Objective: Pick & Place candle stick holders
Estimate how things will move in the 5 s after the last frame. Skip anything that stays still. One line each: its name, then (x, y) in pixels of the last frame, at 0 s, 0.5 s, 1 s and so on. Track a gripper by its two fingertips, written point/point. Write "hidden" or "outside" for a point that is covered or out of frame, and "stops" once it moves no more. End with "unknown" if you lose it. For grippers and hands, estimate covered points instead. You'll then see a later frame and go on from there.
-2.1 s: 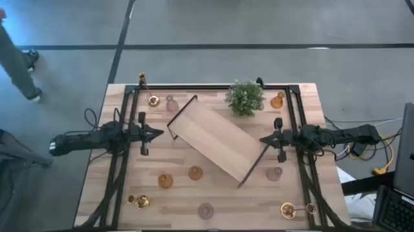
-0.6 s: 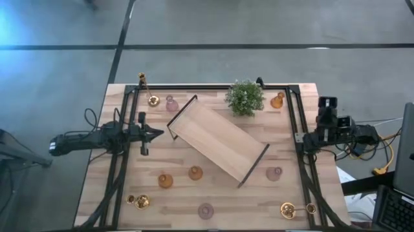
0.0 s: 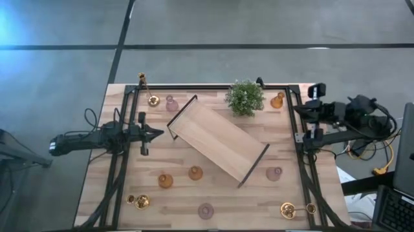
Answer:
robot's right gripper: (291, 108)/(291, 108) (292, 79)/(292, 79) (290, 80)/(290, 80) (285, 88)/(285, 88) (271, 94)/(271, 94) (265, 73)/(265, 73) (262, 60)/(262, 60) (251, 74)/(251, 74) (265, 86)/(265, 86) (278, 118)/(278, 118) (275, 142)/(275, 142)

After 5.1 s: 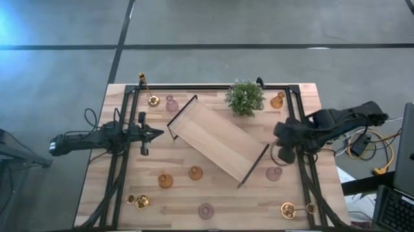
robot's right gripper: (276, 146)/(276, 146) (295, 161)/(295, 161) (292, 167)/(292, 167) (282, 164)/(282, 162) (275, 173)/(277, 165) (273, 177)/(278, 167) (277, 175)/(282, 165) (273, 180)/(277, 170) (274, 181)/(278, 172) (277, 177)/(278, 174) (282, 177)/(283, 176)

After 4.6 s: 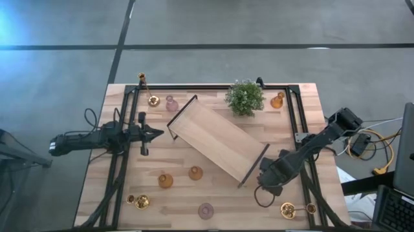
purple glass candle holder: hidden hidden hidden (265, 164) (239, 135) (221, 116) (216, 114) (215, 113) (214, 115) stops
robot's right gripper: (277, 177)/(278, 175) (286, 175)/(286, 175) (284, 169)/(284, 168) (274, 162)/(274, 161) (246, 129)/(246, 128) (225, 111)/(225, 110) (223, 111)/(223, 111) (220, 112)/(220, 111) (217, 116)/(217, 115) stops

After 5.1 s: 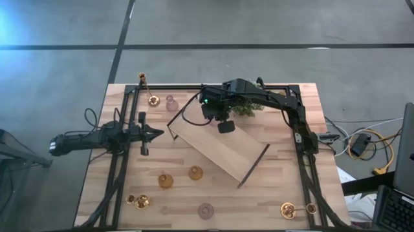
robot's right gripper: (215, 116)/(215, 114) (215, 117)/(214, 114) (214, 117)/(213, 111) (216, 118)/(214, 111) (234, 140)/(234, 134) (265, 184)/(266, 180) (283, 199)/(286, 197) (300, 211)/(303, 209) (304, 217)/(307, 216) (304, 218)/(306, 216) (307, 215)/(309, 214)

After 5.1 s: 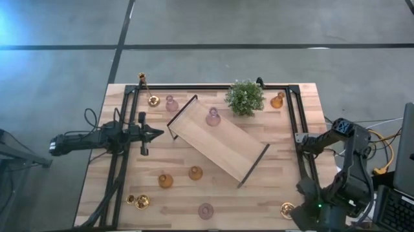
gold candlestick: (297, 210) (297, 210) (297, 210) (287, 210) (269, 205) (248, 198) (249, 194) (264, 187) (273, 181) (259, 190) (248, 198)
robot's right gripper: (308, 215)/(310, 214) (309, 214)/(311, 213) (308, 213)/(310, 211) (309, 210)/(309, 210) (285, 201)/(285, 201) (258, 182)/(258, 182) (266, 188)/(266, 187) (290, 171)/(290, 171) (292, 169)/(292, 169) (273, 180)/(273, 180) (262, 190)/(262, 190)

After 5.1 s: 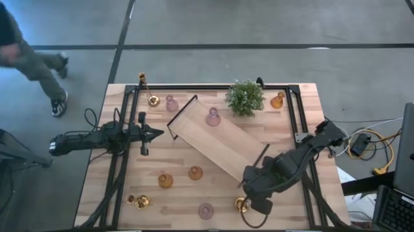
robot's right gripper: (260, 191)/(261, 191) (255, 187)/(255, 187) (255, 187)/(255, 186) (254, 189)/(255, 187) (254, 189)/(255, 187) (252, 193)/(255, 186) (250, 194)/(253, 186) (235, 149)/(238, 143) (258, 79)/(262, 77) (263, 67)/(266, 66) (274, 62)/(277, 62)

